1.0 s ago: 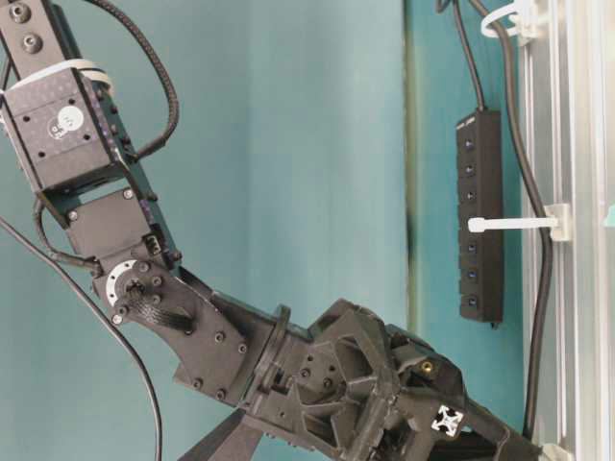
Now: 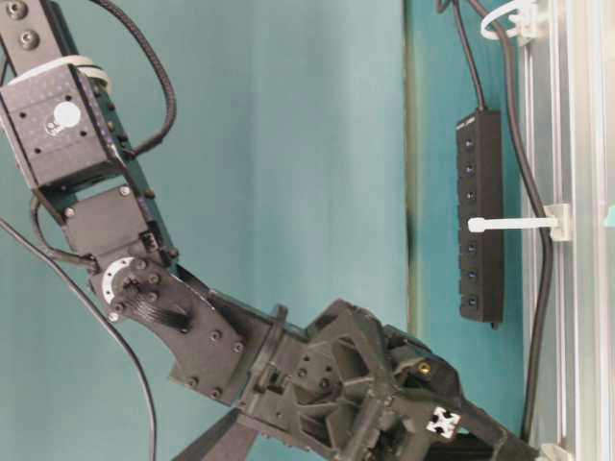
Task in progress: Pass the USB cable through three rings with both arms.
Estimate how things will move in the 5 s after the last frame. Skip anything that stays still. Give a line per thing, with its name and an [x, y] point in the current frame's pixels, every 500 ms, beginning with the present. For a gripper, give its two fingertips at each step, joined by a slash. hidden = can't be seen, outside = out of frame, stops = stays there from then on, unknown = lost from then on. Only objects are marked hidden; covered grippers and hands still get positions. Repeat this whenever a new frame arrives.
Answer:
black robot gripper: [544, 453]/[538, 459] [537, 429]/[530, 442] [483, 378]/[475, 393] [402, 315]/[392, 329] [336, 245]/[324, 259] [305, 183]/[290, 197] [269, 130]/[260, 151] [232, 88]/[231, 117] stops

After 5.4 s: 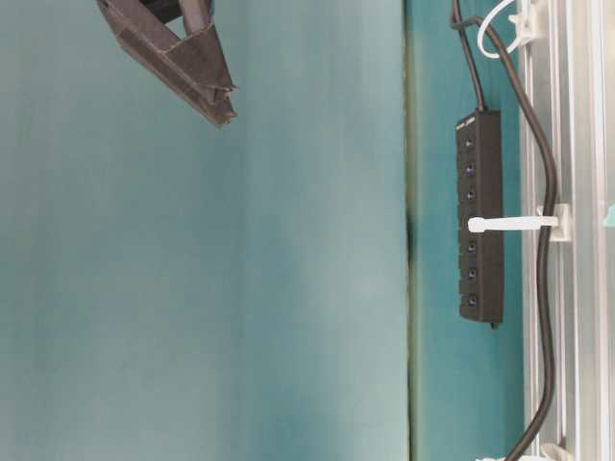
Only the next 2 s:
black robot gripper: [235, 88]/[234, 117] [243, 87]/[241, 116] [254, 89]/[252, 116] [260, 90]/[258, 116] [260, 91]/[258, 116]

